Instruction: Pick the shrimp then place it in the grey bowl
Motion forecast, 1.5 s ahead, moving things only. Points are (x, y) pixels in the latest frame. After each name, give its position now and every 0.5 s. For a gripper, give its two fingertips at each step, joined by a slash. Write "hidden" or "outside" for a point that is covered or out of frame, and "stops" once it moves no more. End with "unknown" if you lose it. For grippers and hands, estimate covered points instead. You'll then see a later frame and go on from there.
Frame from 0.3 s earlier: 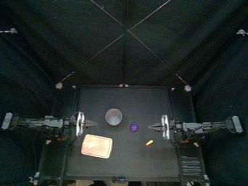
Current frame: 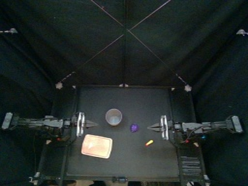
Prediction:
right gripper: (147, 128)/(147, 127) (150, 140)/(149, 137) (149, 147)/(147, 139) (148, 146)/(146, 141)

